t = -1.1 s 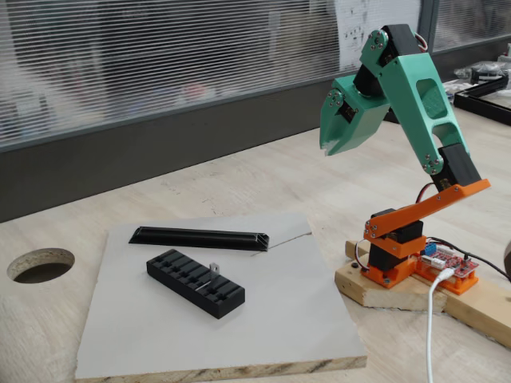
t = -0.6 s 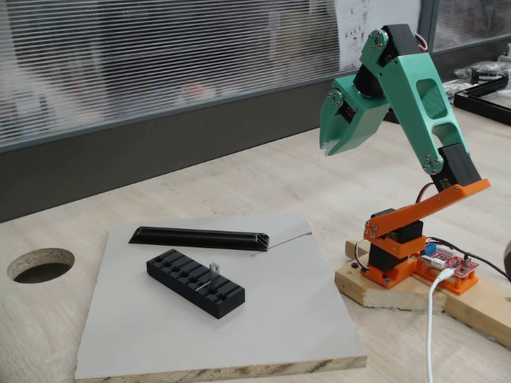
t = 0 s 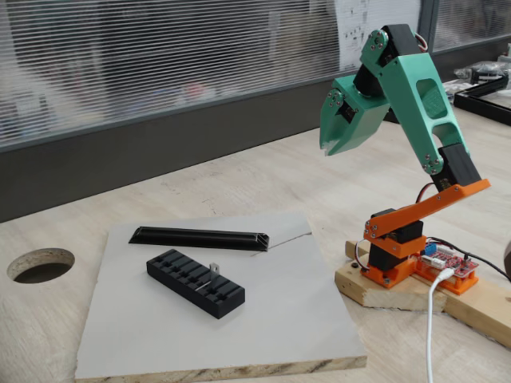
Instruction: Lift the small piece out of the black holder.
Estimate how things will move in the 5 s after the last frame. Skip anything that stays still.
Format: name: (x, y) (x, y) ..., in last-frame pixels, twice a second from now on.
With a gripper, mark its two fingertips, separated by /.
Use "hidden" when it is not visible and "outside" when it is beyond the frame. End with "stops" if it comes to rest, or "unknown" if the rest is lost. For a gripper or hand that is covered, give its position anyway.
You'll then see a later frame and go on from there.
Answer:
gripper: (350, 163)/(349, 161) (350, 163)/(349, 161) (324, 184)/(323, 183) (275, 207)/(274, 206) (270, 234)/(269, 234) (265, 241)/(264, 240) (250, 259)/(232, 246) (251, 267)/(229, 251) (233, 274)/(218, 255) (239, 285)/(223, 268) (240, 286)/(221, 269)

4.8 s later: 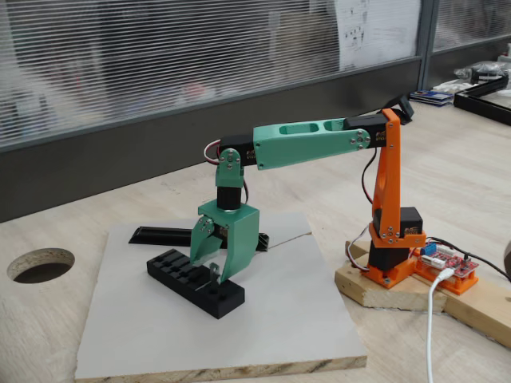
small metal L-bracket: (211, 278) (211, 278) (211, 278) (211, 278) (212, 279) (209, 272) (205, 249) (208, 190) (228, 136) (234, 126) (234, 126)
gripper: (240, 285)/(221, 269) (239, 286)/(222, 269) (239, 286)/(223, 269) (238, 284)/(231, 276) (237, 282)/(236, 280) (233, 273)/(232, 271) (227, 252)/(225, 250) (226, 199)/(225, 197) (241, 153)/(241, 151) (247, 143)/(247, 140) (247, 143)/(247, 140)

